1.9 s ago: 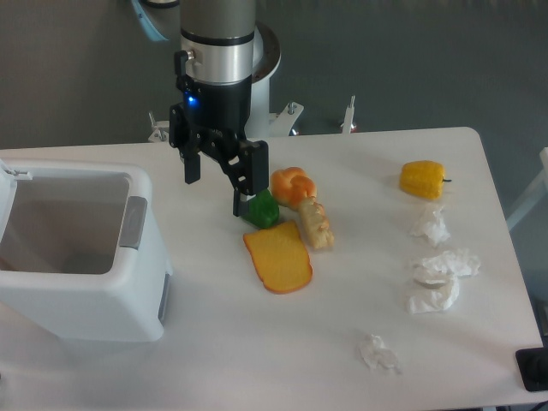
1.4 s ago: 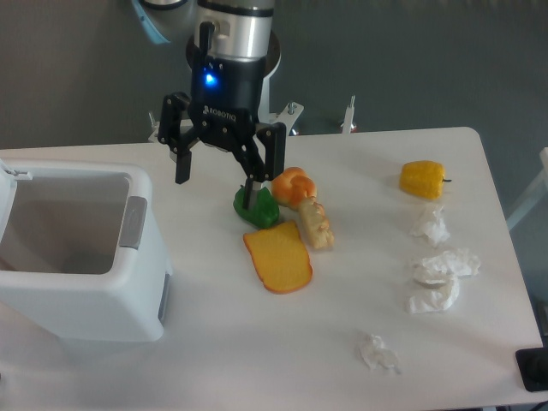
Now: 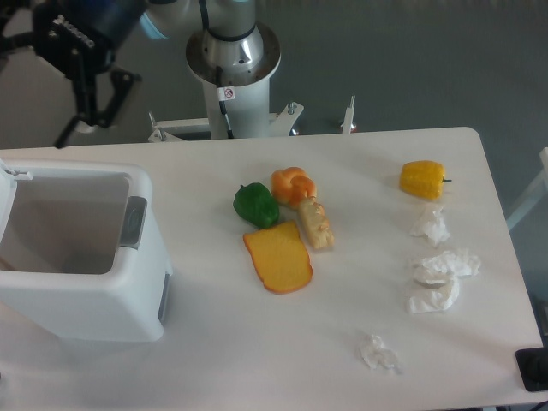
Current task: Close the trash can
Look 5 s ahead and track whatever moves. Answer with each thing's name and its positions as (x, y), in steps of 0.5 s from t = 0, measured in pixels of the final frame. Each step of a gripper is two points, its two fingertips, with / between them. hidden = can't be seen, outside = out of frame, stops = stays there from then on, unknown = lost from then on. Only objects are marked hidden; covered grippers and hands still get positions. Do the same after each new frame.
white trash can lid: (3, 188) (3, 188) (3, 188) (3, 188) (3, 188) (3, 188) (3, 188) (2, 182) (6, 182) (18, 199) (32, 208)
gripper: (53, 141)/outside outside outside outside outside outside outside outside outside outside (22, 207)/outside

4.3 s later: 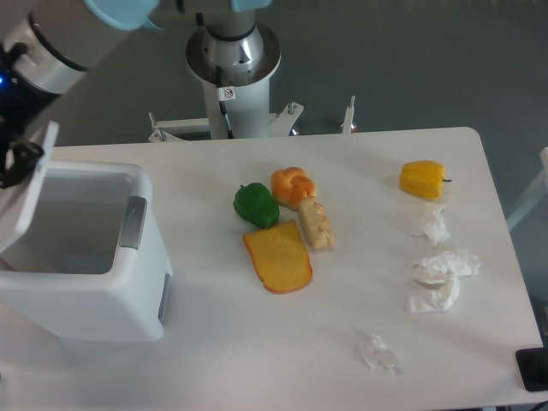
white trash can lid: (14, 195) (28, 205) (39, 212) (44, 215) (47, 217) (50, 218) stops
gripper: outside (16, 204)/outside (48, 214)/(2, 162) (58, 216)/(12, 166) (70, 219)/(25, 170) (81, 221)/(35, 173) (83, 221)/(36, 174) (92, 222)/(46, 177) (93, 220)/(47, 175) stops

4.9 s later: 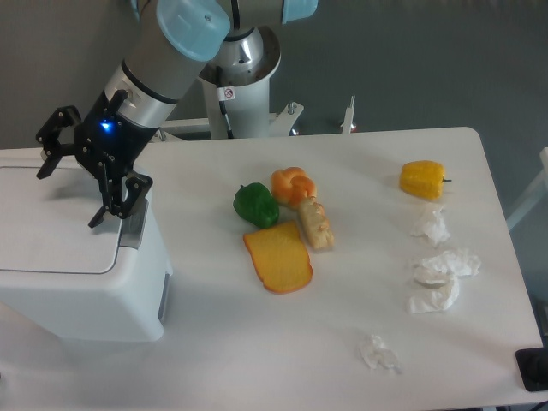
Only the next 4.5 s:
gripper: (94, 218)/(49, 174) (96, 218)/(51, 174) (97, 215)/(52, 171) (98, 210)/(53, 166) (109, 208)/(62, 165) (176, 200)/(119, 165) (231, 180)/(169, 151) (270, 182)/(218, 158) (333, 171)/(290, 149) (374, 167)/(332, 144)

